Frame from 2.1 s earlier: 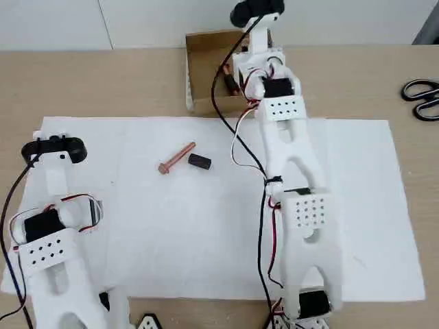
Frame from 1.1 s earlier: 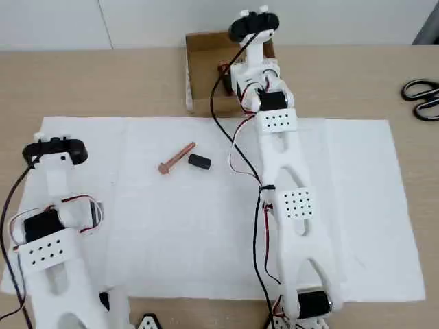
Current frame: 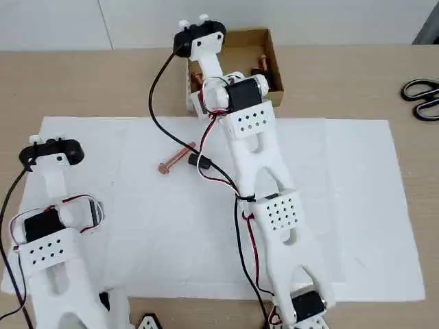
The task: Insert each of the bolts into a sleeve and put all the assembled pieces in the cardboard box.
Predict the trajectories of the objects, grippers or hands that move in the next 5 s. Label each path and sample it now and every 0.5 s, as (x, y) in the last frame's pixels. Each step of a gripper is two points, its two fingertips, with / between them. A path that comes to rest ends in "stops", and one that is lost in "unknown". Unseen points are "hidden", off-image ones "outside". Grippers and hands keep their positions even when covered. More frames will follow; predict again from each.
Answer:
black sleeve: (200, 162) (200, 162) (200, 162) (200, 162) hidden (201, 164) (213, 155) (234, 147) (253, 167) (263, 164) (265, 168)
right gripper: (197, 108)/(217, 101) (189, 129)/(209, 122) (193, 147)/(214, 140) (188, 167)/(209, 155) (190, 170)/(209, 158) (195, 171)/(209, 161) (207, 159)/(220, 153) (226, 148)/(241, 144) (245, 168)/(260, 164) (255, 166)/(271, 162) (258, 170)/(273, 167)

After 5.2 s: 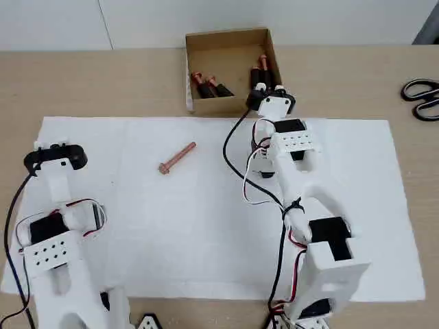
black sleeve: (266, 169) (266, 170) (266, 170) (264, 174) (268, 179) (265, 181) (268, 182) (269, 182) (266, 182) stops
right gripper: (259, 172)/(274, 169) (258, 170)/(274, 167) (257, 169)/(274, 166) (256, 171)/(273, 170) (260, 174)/(276, 172) (256, 175)/(275, 173) (256, 176)/(277, 174) (257, 178)/(277, 175) (257, 179)/(274, 177) stops

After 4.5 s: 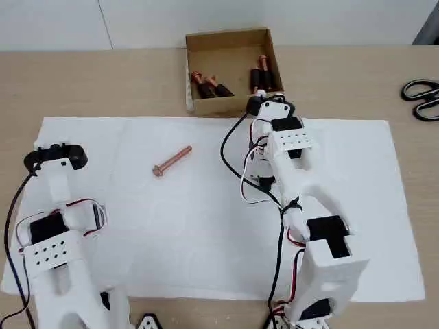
copper bolt: (171, 161) (171, 161) (171, 161) (172, 161) (172, 162) (172, 162) (172, 162) (173, 162) (175, 161) (182, 158) (183, 159)
black sleeve: (265, 182) (265, 182) (264, 182) (265, 183) (271, 178) (281, 170) (289, 171) (297, 172) (302, 173) stops
left gripper: (82, 214)/(94, 212) (82, 214)/(94, 212) (82, 214)/(94, 212) (82, 215)/(98, 213) (88, 204)/(109, 203) (104, 184)/(129, 186) (127, 176)/(148, 181) (150, 168)/(167, 177) (165, 162)/(178, 172) (169, 159)/(176, 168) (169, 158)/(171, 167)
right gripper: (257, 180)/(273, 178) (257, 180)/(273, 178) (255, 181)/(272, 178) (257, 182)/(273, 178) (263, 176)/(278, 174) (273, 169)/(289, 168) (281, 169)/(297, 169) (289, 169)/(305, 170) (294, 169)/(309, 170) stops

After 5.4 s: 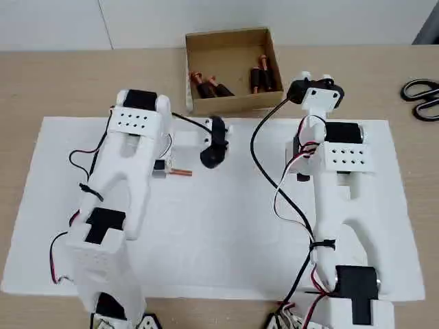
copper bolt: (170, 171) (170, 180) (170, 182) (170, 182) (170, 182) (170, 182) (167, 184) (168, 187) (173, 188) (166, 191) (162, 194)
left gripper: (155, 167)/(154, 175) (154, 171)/(153, 180) (154, 149)/(155, 158) (152, 158)/(162, 158) (150, 175)/(171, 165) (148, 189)/(177, 171) (150, 189)/(170, 176) (159, 187)/(168, 182) (167, 185)/(177, 184) (164, 184)/(174, 188) (161, 188)/(170, 193)

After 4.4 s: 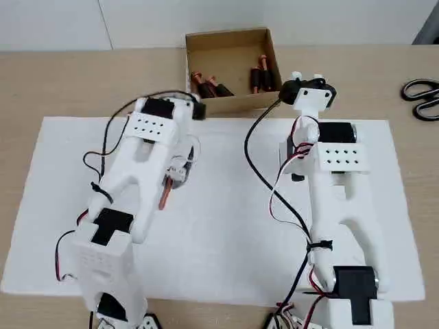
copper bolt: (167, 190) (163, 194) (159, 197) (159, 198) (159, 198) (161, 194) (162, 180) (152, 157) (134, 148) (128, 152) (128, 153)
black sleeve: (298, 173) (298, 174) (298, 174) (298, 174) (298, 174) (298, 174) (299, 173) (306, 167) (322, 163) (321, 193) (315, 206)
left gripper: (165, 183)/(174, 187) (161, 187)/(171, 192) (158, 191)/(168, 196) (159, 188)/(169, 193) (160, 187)/(170, 192) (161, 185)/(171, 190) (158, 176)/(168, 180) (148, 154)/(158, 158) (130, 143)/(141, 146) (125, 142)/(136, 144) (124, 142)/(136, 145)
right gripper: (289, 170)/(305, 171) (289, 170)/(305, 171) (289, 171)/(305, 171) (289, 171)/(305, 171) (289, 171)/(305, 171) (289, 171)/(305, 171) (290, 169)/(306, 170) (296, 164)/(314, 164) (309, 160)/(332, 158) (308, 185)/(331, 183) (302, 198)/(326, 195)

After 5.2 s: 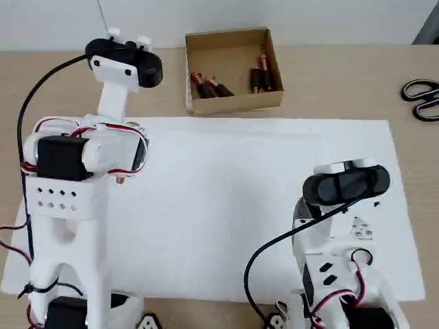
copper bolt: (128, 153) (128, 153) (128, 132) (171, 132) (213, 132) (217, 136) (222, 144) (223, 149) (223, 152) stops
black sleeve: (314, 207) (318, 202) (289, 176) (276, 178) (263, 179) (248, 185) (238, 191) (235, 194) stops
left gripper: (124, 142)/(136, 145) (124, 142)/(136, 145) (123, 117)/(136, 119) (163, 116)/(178, 118) (203, 115)/(219, 116) (205, 118)/(222, 117) (210, 125)/(227, 125) (212, 130)/(228, 130) (211, 133)/(228, 133) stops
right gripper: (301, 199)/(324, 196) (303, 195)/(327, 195) (275, 172)/(299, 168) (262, 174)/(285, 169) (249, 175)/(272, 169) (234, 183)/(257, 176) (225, 191)/(247, 183) (223, 194)/(245, 185) stops

